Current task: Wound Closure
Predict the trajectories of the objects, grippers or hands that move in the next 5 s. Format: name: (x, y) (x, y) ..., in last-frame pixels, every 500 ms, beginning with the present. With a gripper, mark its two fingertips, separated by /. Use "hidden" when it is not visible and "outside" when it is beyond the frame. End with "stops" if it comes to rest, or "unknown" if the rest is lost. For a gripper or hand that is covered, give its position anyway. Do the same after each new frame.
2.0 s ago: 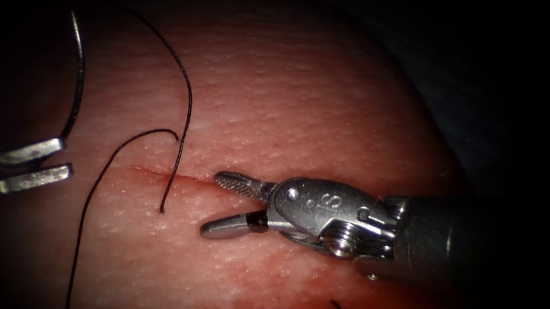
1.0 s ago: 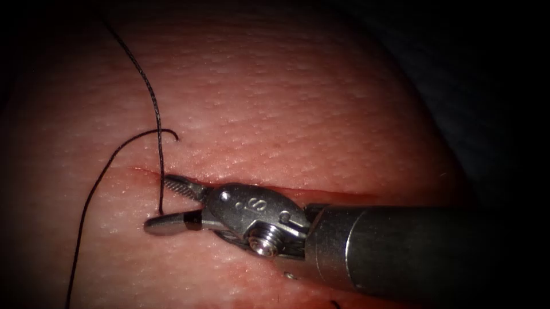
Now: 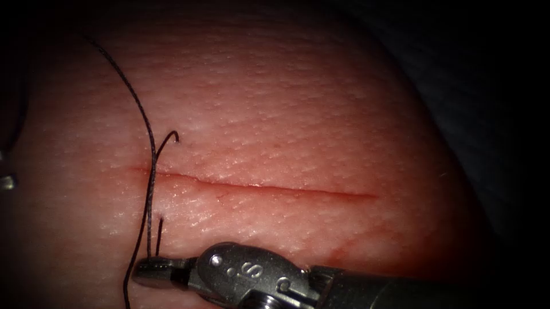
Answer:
black suture thread: (148, 180) (123, 213) (118, 209) (112, 219) (115, 204) (119, 199) (132, 198) (153, 222) (125, 201) (115, 196) (105, 191)
right gripper: (136, 267)/(133, 276) outside (73, 305)/(71, 308) (197, 227)/(191, 300) (179, 201)/(174, 260) (146, 199)/(143, 239) (150, 224)/(150, 235) outside outside outside (160, 197)/(158, 252)

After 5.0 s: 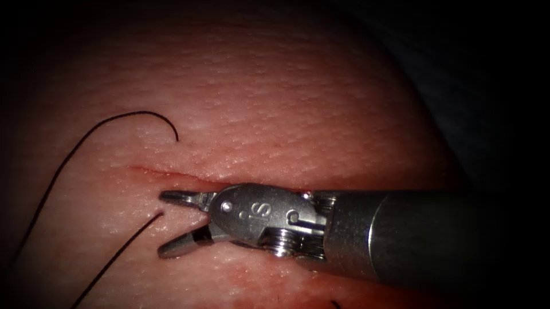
black suture thread: (105, 191) (105, 191) (103, 163) (111, 169) (118, 175) (125, 180) (160, 168) (174, 163) stops
right gripper: (160, 197)/(158, 252) (143, 192)/(141, 245) (152, 230)/(151, 241) outside outside outside outside outside outside outside (152, 203)/(162, 260)

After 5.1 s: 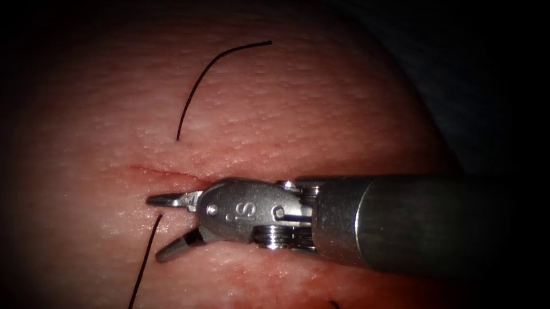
black suture thread: (174, 163) (173, 165) (172, 171) (170, 179) (168, 188) (167, 196) (167, 198) stops
right gripper: (146, 201)/(156, 257) (140, 217)/(146, 246) (135, 252)/(138, 263) (125, 290)/(128, 299) (120, 306)/(124, 308) outside outside outside (225, 245)/(236, 308) (213, 185)/(211, 234) (202, 124)/(185, 160)

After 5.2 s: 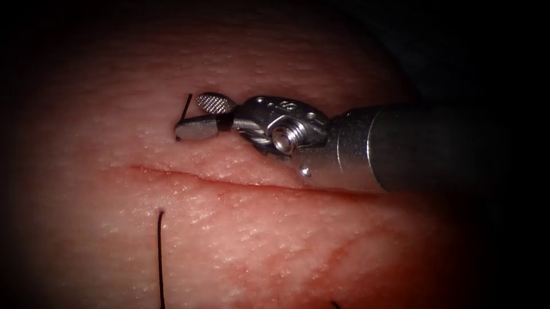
black suture thread: (167, 201) (167, 201) (166, 195) (165, 191) (165, 189) (162, 189) (159, 189) (157, 189) (156, 189) (155, 189) (145, 186)
curved metal needle: hidden hidden hidden hidden hidden (28, 161) (29, 158) (28, 122) (27, 71) (40, 41) (69, 52)
left gripper: outside outside outside outside outside (32, 211)/(40, 228) (33, 205)/(40, 223) (32, 164)/(39, 182) (33, 107)/(40, 125) (52, 73)/(58, 90) (60, 67)/(70, 99)
right gripper: (197, 100)/(175, 130) (186, 89)/(157, 116) (170, 79)/(162, 87) (165, 70)/(161, 74) (163, 64)/(160, 70) (182, 55)/(164, 76) (226, 75)/(200, 112) (259, 110)/(236, 154) (276, 135)/(255, 184) (276, 139)/(256, 191) (275, 141)/(255, 193)

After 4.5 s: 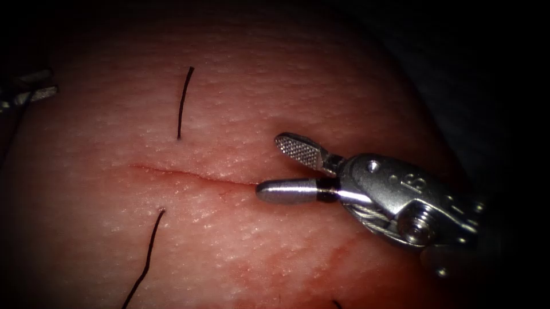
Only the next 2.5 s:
black suture thread: (155, 189) (145, 186) (135, 182) (129, 180) stops
curved metal needle: (40, 41) (69, 52) (98, 62) (115, 69) stops
left gripper: (52, 73)/(58, 90) (60, 67)/(70, 99) (68, 62)/(82, 109) (57, 64)/(77, 120) (37, 79)/(59, 128) (82, 94)/(88, 118)

